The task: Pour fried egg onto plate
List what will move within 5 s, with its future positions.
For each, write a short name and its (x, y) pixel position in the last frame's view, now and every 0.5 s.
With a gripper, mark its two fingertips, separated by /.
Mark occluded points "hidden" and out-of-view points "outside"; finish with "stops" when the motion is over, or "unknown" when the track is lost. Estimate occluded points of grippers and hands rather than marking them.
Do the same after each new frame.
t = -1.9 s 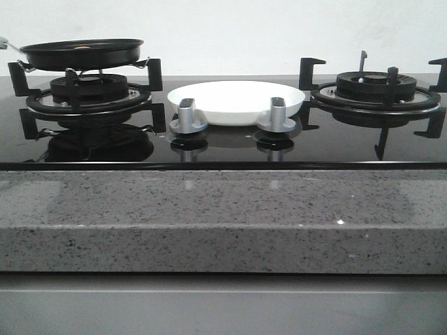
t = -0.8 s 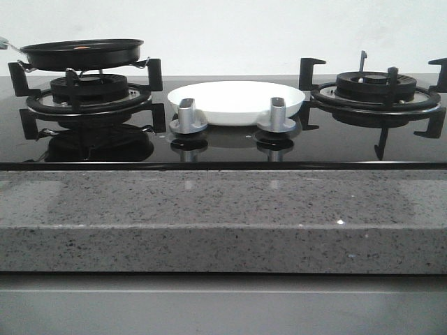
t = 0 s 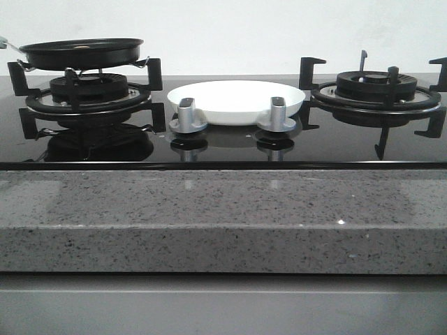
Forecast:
white plate: (236, 102) (236, 102) (236, 102) (236, 102) (236, 102) (236, 102) (236, 102) (236, 102) (236, 102) (237, 96) (246, 47)
robot's right gripper: outside outside outside outside outside (335, 34)/(367, 37) (285, 68)/(304, 70) (281, 89)/(299, 91) (283, 99)/(293, 100) (287, 87)/(288, 87) (300, 38)/(302, 38)

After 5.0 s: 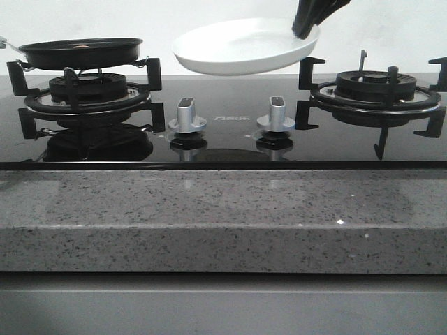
white plate: (246, 47) (235, 74) (229, 108) stops
black frying pan: (80, 54) (80, 54) (80, 54) (80, 54) (80, 54) (80, 54) (80, 54) (80, 54) (81, 53) (79, 49) (77, 38)
fried egg: (82, 49) (82, 49) (82, 49) (82, 49) (82, 49) (82, 49) (82, 49) (82, 49) hidden hidden (75, 30)
robot's right gripper: (300, 38)/(302, 38) (290, 61)/(292, 62) (300, 86)/(302, 86) stops

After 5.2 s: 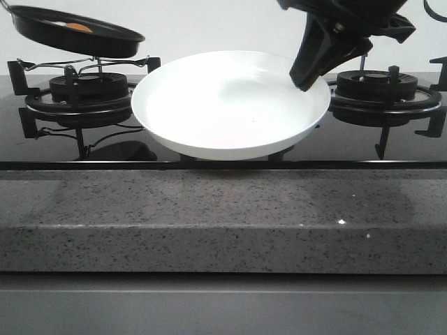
black frying pan: (75, 32) (107, 14) (137, 20) (170, 9) (181, 8) (181, 5) (173, 1) (159, 0) hidden (82, 45) (84, 51)
fried egg: (75, 30) (110, 11) (147, 27) (183, 21) (209, 48) (232, 96) (233, 103) stops

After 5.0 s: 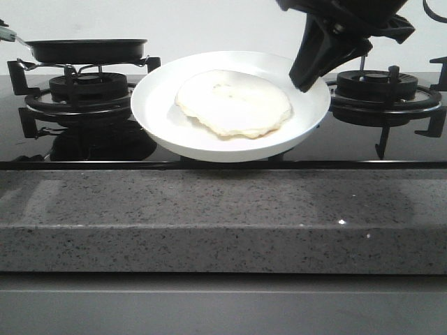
robot's left gripper: outside outside outside/(1, 8) outside outside outside outside outside stops
robot's right gripper: (299, 85)/(301, 85) (299, 85)/(301, 85) (299, 85)/(301, 85) (299, 85)/(301, 85) (299, 85)/(301, 85) (299, 85)/(301, 85) (299, 85)/(301, 85) (299, 85)/(301, 85) (299, 85)/(301, 85) (298, 85)/(301, 85) (281, 42)/(283, 43)

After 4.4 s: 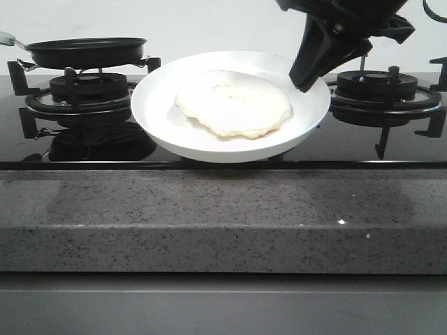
white plate: (230, 107) (231, 101) (232, 95) (238, 99) stops
fried egg: (233, 103) (233, 99) (233, 94) (235, 96) stops
robot's right gripper: (299, 85)/(301, 85) (285, 53)/(287, 53) (281, 77)/(283, 77) (292, 93)/(294, 93) (293, 83)/(314, 87) (313, 68)/(313, 68) (336, 28)/(336, 28) outside outside outside outside

